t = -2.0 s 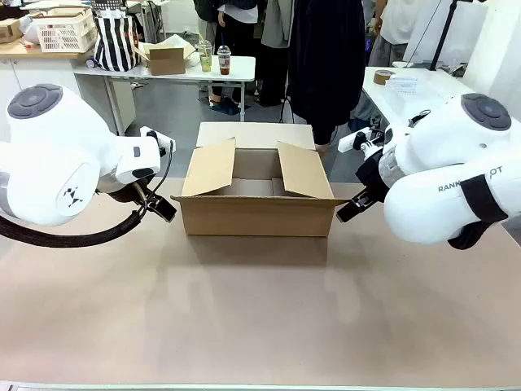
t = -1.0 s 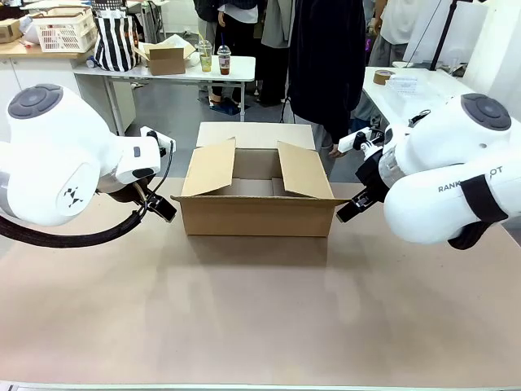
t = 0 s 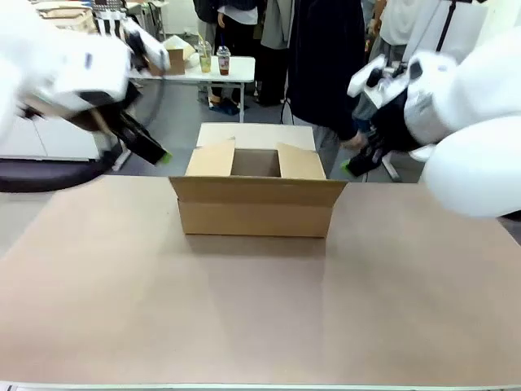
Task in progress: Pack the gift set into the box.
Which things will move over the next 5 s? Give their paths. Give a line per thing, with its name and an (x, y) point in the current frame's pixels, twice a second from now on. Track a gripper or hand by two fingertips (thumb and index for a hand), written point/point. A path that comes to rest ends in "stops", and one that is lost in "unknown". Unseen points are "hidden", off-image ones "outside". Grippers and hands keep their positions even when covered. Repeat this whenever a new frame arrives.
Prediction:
white marker with black cap: hidden hidden hidden hidden hidden hidden (449, 98) (454, 92) (465, 77) (423, 96) (405, 102)
hand on the left: (358, 144)/(344, 147) (381, 127)/(375, 135) (389, 121)/(389, 129) (383, 127)/(382, 133) (365, 138)/(359, 142) (347, 149)/(337, 152) (337, 151)/(324, 154) (336, 145)/(325, 151) (331, 147)/(322, 152) stops
hand on the right: outside outside outside outside outside outside (398, 77)/(403, 81) (438, 83)/(446, 86) (445, 79)/(453, 79) (416, 89)/(422, 93) (401, 94)/(408, 99)
robot's left gripper: (169, 162)/(142, 132) (162, 144)/(135, 107) (167, 147)/(152, 124) (61, 73)/(66, 100) (53, 76)/(54, 107) (48, 75)/(51, 105) (51, 76)/(53, 107) (95, 61)/(71, 82) (178, 80)/(134, 83) (217, 96)/(176, 100) (206, 86)/(163, 92)
robot's right gripper: (368, 145)/(343, 171) (398, 109)/(369, 141) (401, 136)/(376, 143) (497, 113)/(519, 73) (502, 115)/outside (505, 117)/outside stops

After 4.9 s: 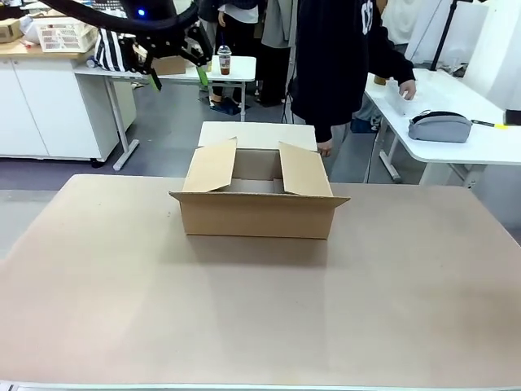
gray zippered pouch: (439, 127) (439, 127) (439, 119) (441, 100) (442, 80) (438, 72) (427, 80) (415, 88) (409, 93) stops
small white box: (403, 83) (403, 83) (403, 83) (403, 83) (403, 83) (403, 83) hidden hidden (403, 83) (403, 83) (412, 66)
hand on the left: (330, 150)/(322, 156) (329, 149)/(321, 155) (344, 137)/(339, 142) (385, 106)/(384, 112) (426, 75)/(430, 81) (447, 61)/(453, 67) (438, 72)/(444, 78) (429, 83)/(435, 89) (412, 88)/(415, 95) (400, 87)/(401, 95) (406, 78)/(407, 86)
hand on the right: (401, 94)/(408, 99) (401, 94)/(408, 99) (401, 94)/(408, 99) outside outside outside outside outside (390, 64)/(397, 61) (395, 71)/(402, 70) (404, 59)/(411, 60)
robot's left gripper: (203, 84)/(161, 89) (242, 130)/(204, 139) (247, 166)/(212, 162) (242, 170)/(210, 159) (229, 169)/(198, 154) (218, 149)/(185, 135) (202, 137)/(167, 126) (183, 136)/(146, 133) (171, 145)/(136, 151) (169, 146)/(140, 160) (169, 146)/(142, 163)

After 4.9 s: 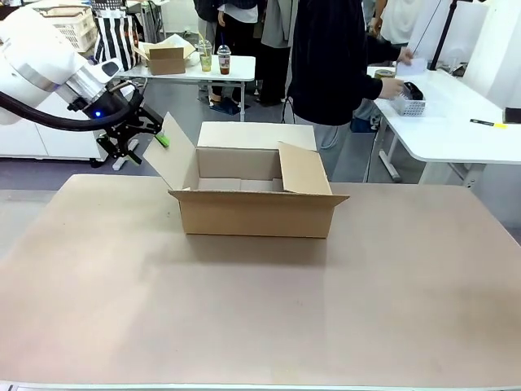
hand on the left: (403, 83)/(404, 91) (418, 59)/(421, 66) outside outside (415, 84)/(421, 90) (455, 99)/(463, 106) outside outside outside outside outside
hand on the right: (405, 63)/(411, 64) (402, 45)/(410, 47) outside outside outside outside outside outside outside outside outside
robot's right gripper: (505, 117)/outside (503, 117)/outside (379, 69)/(348, 41) (332, 103)/(291, 100) (336, 101)/(293, 106) (297, 147)/(263, 157) (276, 157)/(242, 163) (298, 155)/(265, 164) (312, 160)/(281, 172) (345, 136)/(311, 148) (371, 144)/(334, 149)

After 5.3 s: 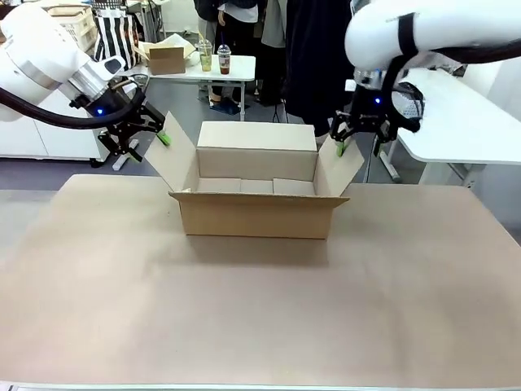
white plastic basket: (405, 99) hidden hidden (387, 106) (369, 97) (315, 103) (282, 116) (256, 142) (257, 179) (257, 186) (257, 186)
gray zippered pouch: (409, 95) hidden hidden hidden (372, 88) (304, 95) (272, 105) (248, 126) (249, 172) (249, 180) (249, 180)
yellow and black highlighter: hidden hidden hidden hidden (368, 99) (307, 109) (275, 121) (252, 146) (252, 192) hidden hidden
small white box: hidden hidden hidden hidden (391, 89) (336, 95) (315, 108) (301, 132) (300, 176) (300, 182) (300, 182)
hand on the left: outside outside outside (396, 96)/(398, 103) (361, 90)/(360, 99) (278, 92)/(275, 100) (237, 99)/(231, 104) (204, 116)/(193, 119) (205, 172)/(195, 178) (213, 164)/(206, 171) (242, 95)/(243, 103)
hand on the right: outside (390, 67)/(396, 67) outside (385, 77)/(392, 77) (385, 75)/(392, 78) (347, 86)/(354, 90) (328, 101)/(335, 105) (316, 127)/(323, 133) (313, 173)/(322, 177) (312, 172)/(319, 176) (315, 129)/(322, 134)
robot's right gripper: (375, 158)/(340, 156) (371, 180)/(344, 167) stops

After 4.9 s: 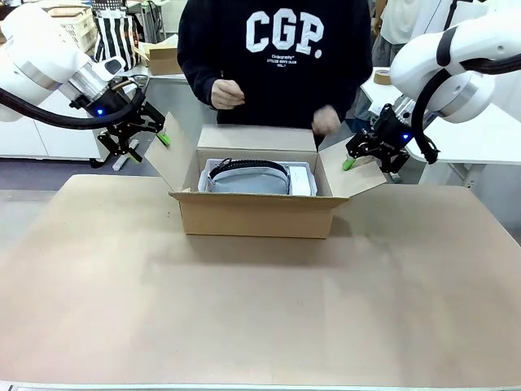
hand on the left: (242, 95)/(243, 103) outside outside outside outside outside (197, 138)/(186, 156) (208, 149)/(200, 156) (204, 149)/(201, 157) (212, 157)/(199, 161) (228, 162)/(211, 166)
hand on the right: (315, 129)/(322, 134) outside outside outside outside outside (328, 142)/(331, 152) (312, 155)/(316, 162) (310, 159)/(314, 164) (289, 153)/(297, 165) (272, 149)/(284, 164)
robot's left gripper: (169, 146)/(142, 161) (169, 146)/(142, 161) (169, 146)/(142, 161) (167, 135)/(140, 152) (82, 98)/(71, 126) (11, 89)/(37, 129) (33, 100)/(48, 134) stops
robot's right gripper: (372, 181)/(345, 169) (372, 181)/(345, 169) (372, 181)/(345, 169) (382, 167)/(355, 153) (512, 153)/(505, 112) outside outside stops

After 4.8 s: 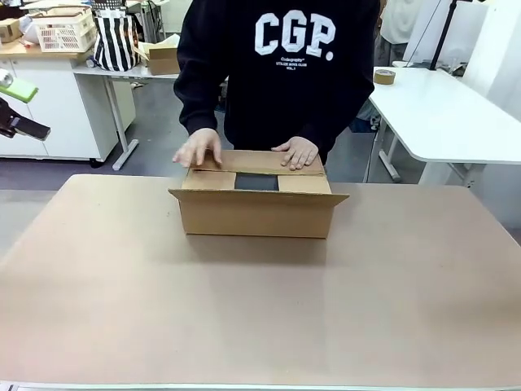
brown cardboard box: (257, 194) (257, 194) (257, 194) (256, 196) (262, 205) (275, 215) (268, 220) stops
hand on the left: (219, 163)/(199, 164) (242, 161)/(230, 169) (254, 165)/(250, 179) (253, 174)/(244, 191) (259, 175)/(229, 192) (252, 163)/(215, 179) (248, 161)/(212, 178) stops
hand on the right: (273, 149)/(283, 165) (272, 150)/(285, 164) (268, 142)/(275, 153) (272, 139)/(265, 147) (292, 166)/(296, 176) (295, 166)/(317, 182) (298, 164)/(314, 179) (300, 165)/(316, 181) stops
robot's left gripper: (32, 99)/(46, 134) (32, 99)/(46, 134) (32, 99)/(46, 134) (32, 99)/(46, 134) (32, 99)/(46, 134) (32, 99)/(46, 134) (32, 99)/(46, 134) (32, 99)/(46, 134) (32, 99)/(46, 134) (102, 114)/(111, 124) (168, 119)/(165, 109)
robot's right gripper: outside outside outside outside outside outside outside outside outside (463, 152)/(478, 115) (381, 135)/(383, 139)

